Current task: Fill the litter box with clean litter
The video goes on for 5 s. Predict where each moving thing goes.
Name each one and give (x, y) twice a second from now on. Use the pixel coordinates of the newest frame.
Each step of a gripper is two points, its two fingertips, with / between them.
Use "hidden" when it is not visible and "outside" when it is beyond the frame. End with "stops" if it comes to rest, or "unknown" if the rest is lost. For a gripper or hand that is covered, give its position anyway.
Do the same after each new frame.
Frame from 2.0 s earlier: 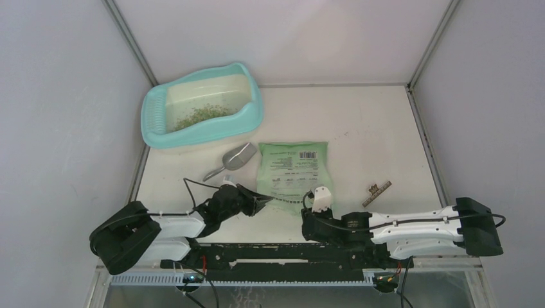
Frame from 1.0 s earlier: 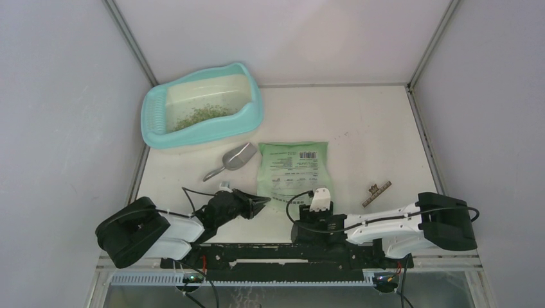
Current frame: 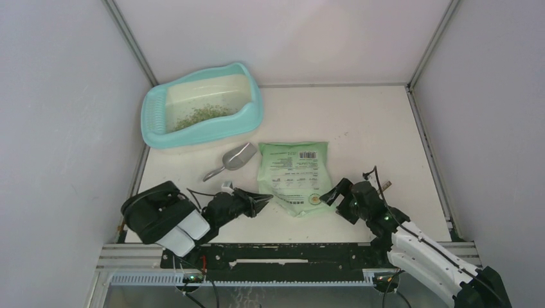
green litter bag: (295, 177) (295, 176) (295, 174) (295, 173) (295, 173) (296, 174) (298, 172) (303, 171) stops
robot's left gripper: (272, 195)/(272, 195) (274, 190)/(274, 190) (274, 188)/(274, 188) (274, 188)/(274, 188) (274, 187)/(274, 187) (276, 192)/(276, 190) (284, 207)/(283, 201) (270, 206)/(274, 201) (283, 185)/(293, 184) (293, 200)/(301, 200) (291, 202)/(299, 203)
robot's right gripper: (322, 199)/(337, 211) (320, 198)/(336, 209) (322, 197)/(336, 210) (326, 195)/(336, 206) (332, 196)/(335, 200) (336, 194)/(336, 194) (339, 182)/(339, 182) (349, 176)/(349, 176) stops

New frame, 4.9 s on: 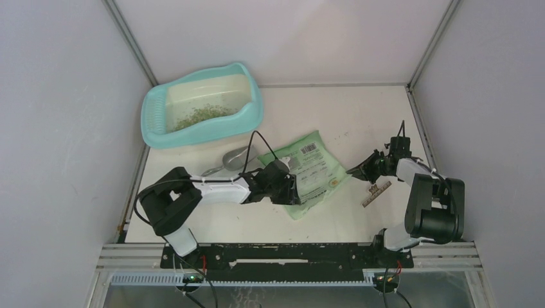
green litter bag: (304, 173) (303, 171) (303, 168) (299, 167) stops
robot's left gripper: (291, 202)/(299, 203) (278, 202)/(287, 203) (274, 208)/(283, 210) (287, 214)/(296, 217) (283, 205)/(293, 207) (290, 208)/(299, 210) (297, 201)/(304, 202) (290, 190)/(295, 190) (290, 193)/(295, 193) (288, 190)/(293, 191) (286, 187)/(291, 187)
robot's right gripper: (348, 172)/(348, 172) (349, 162)/(349, 162) (345, 160)/(345, 160) (339, 159)/(339, 159) (338, 157)/(338, 157) (334, 153)/(334, 153) (334, 153)/(334, 153) (335, 154)/(335, 154) (335, 145)/(339, 153) (342, 139)/(346, 147) (343, 137)/(351, 145)

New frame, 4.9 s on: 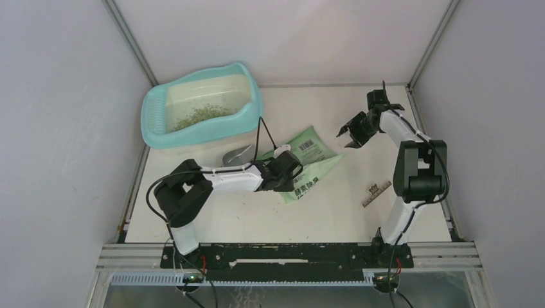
robot's left gripper: (286, 187)/(291, 187) (285, 185)/(290, 185) (285, 185)/(289, 184) (271, 180)/(281, 179) (273, 180)/(285, 180) (289, 187)/(300, 188) (293, 190)/(302, 191) (294, 185)/(302, 186) (294, 184)/(302, 185) (294, 184)/(302, 185) (289, 184)/(298, 185)
robot's right gripper: (339, 136)/(346, 145) (335, 146)/(335, 146) (329, 172)/(329, 172) (316, 161)/(316, 161) (314, 161)/(314, 161) (320, 158)/(320, 158) (323, 157)/(326, 158) (335, 164)/(340, 165) (338, 165)/(343, 166) (319, 171)/(324, 172) (316, 177)/(321, 178)

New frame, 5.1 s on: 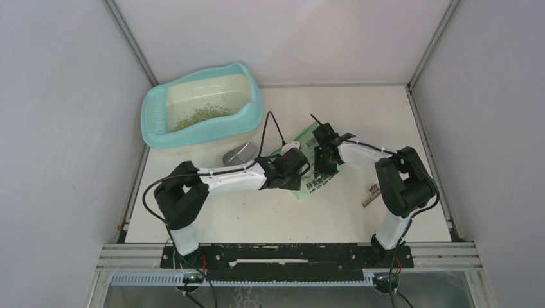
robot's left gripper: (290, 184)/(298, 185) (300, 187)/(308, 189) stops
robot's right gripper: (316, 177)/(321, 178) (316, 177)/(322, 177) (312, 179)/(322, 180) (332, 178)/(343, 183) (352, 157)/(364, 168) (345, 148)/(354, 158) (348, 158)/(348, 158) (354, 158)/(354, 158) (352, 151)/(361, 153) (351, 149)/(365, 152) (342, 164)/(355, 170)

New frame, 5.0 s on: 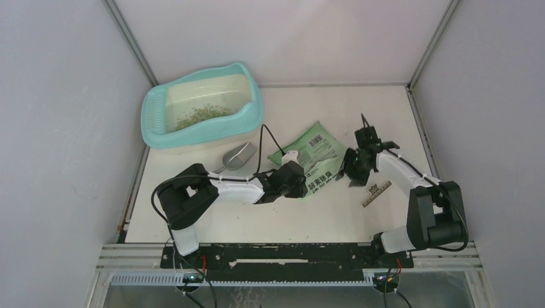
robot's left gripper: (299, 190)/(305, 191) (299, 190)/(305, 190) (299, 190)/(305, 190) (299, 190)/(305, 190) (297, 190)/(303, 190) (286, 192)/(292, 192) (269, 184)/(277, 184) (263, 190)/(271, 190) stops
robot's right gripper: (338, 178)/(350, 183) (334, 174)/(345, 183) (332, 163)/(343, 173) (330, 164)/(342, 176) (316, 159)/(322, 172) (312, 167)/(314, 171) (328, 148)/(328, 148) (324, 153)/(324, 153) (322, 176)/(326, 179) (314, 171)/(319, 176) (313, 172)/(313, 172)

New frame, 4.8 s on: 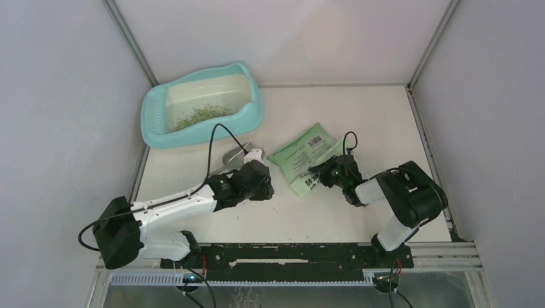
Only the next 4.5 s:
green litter bag: (307, 158) (308, 142) (324, 148) (324, 160) (320, 155) (317, 150) stops
robot's left gripper: (265, 190)/(272, 190) (263, 188)/(270, 188) (261, 186)/(269, 186) (260, 189)/(267, 189) (258, 189)/(265, 188) (255, 188)/(265, 188) (248, 185)/(270, 185) stops
robot's right gripper: (309, 169)/(311, 172) (316, 148)/(316, 148) (325, 145)/(325, 145) (323, 165)/(323, 165) (305, 148)/(305, 148) (313, 155)/(324, 161) (360, 179)/(376, 193) (370, 184)/(383, 197) (371, 181)/(384, 194) (375, 187)/(378, 190)

